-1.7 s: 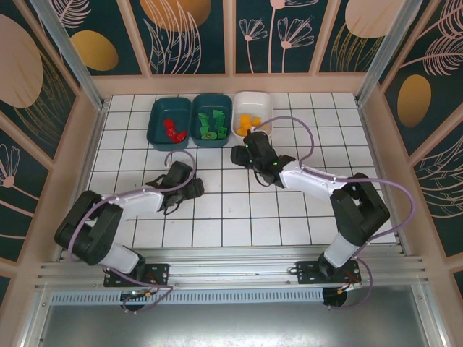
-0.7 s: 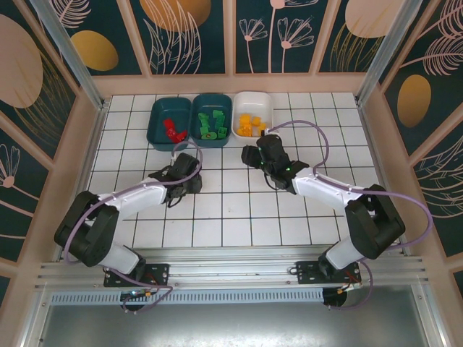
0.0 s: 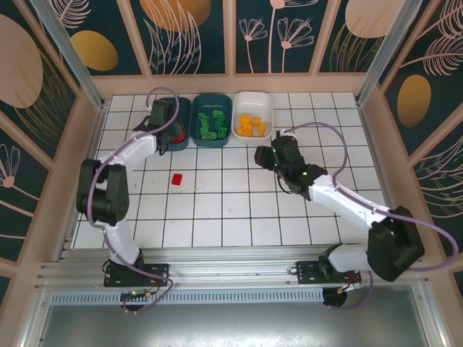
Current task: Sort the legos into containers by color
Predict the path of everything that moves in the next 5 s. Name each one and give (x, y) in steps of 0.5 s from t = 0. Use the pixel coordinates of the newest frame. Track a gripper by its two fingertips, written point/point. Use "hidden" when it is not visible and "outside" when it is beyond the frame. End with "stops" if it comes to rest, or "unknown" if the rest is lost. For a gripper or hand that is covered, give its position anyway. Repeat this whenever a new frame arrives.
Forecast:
red lego brick: hidden hidden hidden (318, 187) hidden hidden (218, 132) (198, 125) (180, 121) (179, 123) (179, 124)
robot's left gripper: (168, 130)/(176, 127) (163, 121)/(180, 115) (173, 144)/(188, 134) (187, 157)/(200, 149) (183, 157)/(197, 150) (180, 160)/(195, 152) (154, 176)/(167, 159) (154, 189)/(167, 171) (156, 192)/(169, 175) (155, 176)/(172, 162) (167, 176)/(187, 171)
robot's right gripper: (261, 151)/(275, 154) (289, 162)/(307, 169) (322, 178)/(336, 192) (315, 180)/(327, 190) (314, 181)/(323, 190) (312, 182)/(317, 186) (242, 149)/(248, 150) (187, 132)/(193, 131) (179, 129)/(190, 126) (191, 125)/(204, 123) (249, 148)/(262, 150)

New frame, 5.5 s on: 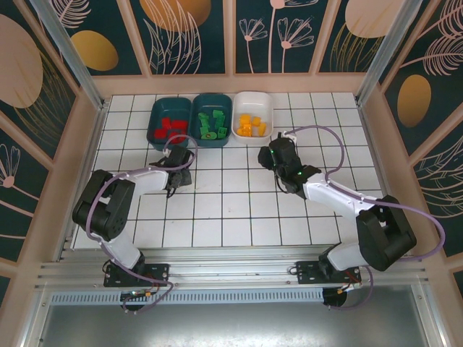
yellow lego brick: hidden hidden hidden hidden hidden (335, 201) (314, 187) (313, 185) (310, 182) (308, 180) (306, 180)
robot's left gripper: (174, 178)/(183, 177) (175, 166)/(182, 164) (169, 127)/(175, 125) (171, 129)/(182, 125) (162, 149)/(180, 137) (169, 158)/(184, 146) stops
robot's right gripper: (265, 151)/(276, 154) (267, 153)/(277, 156) (274, 151)/(285, 154) (289, 162)/(301, 166) (319, 172)/(337, 187) (333, 187)/(346, 205) (304, 176)/(315, 190) (306, 179)/(319, 192) (306, 176)/(318, 188) (303, 171)/(315, 179) (303, 174)/(309, 178)

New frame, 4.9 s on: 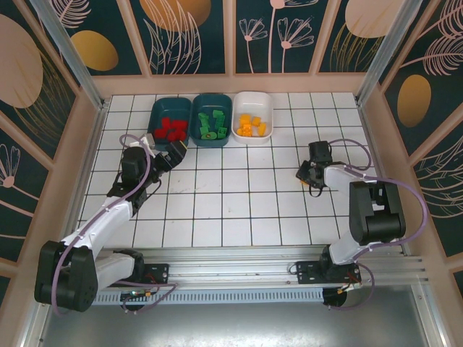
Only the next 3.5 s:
yellow lego brick: (306, 180) hidden hidden hidden (255, 129) stops
robot's left gripper: (168, 156)/(183, 145) (166, 160)/(181, 148) (156, 168)/(172, 155) (140, 159)/(159, 146) (126, 160)/(147, 148) (124, 169)/(150, 163) (116, 161)/(142, 153) (117, 161)/(142, 154)
robot's right gripper: (302, 175)/(310, 179) (290, 158)/(297, 161) (253, 121)/(263, 124) (244, 122)/(265, 126) (245, 126)/(271, 121) (298, 151)/(323, 148) (310, 160)/(334, 162) (311, 157)/(335, 159)

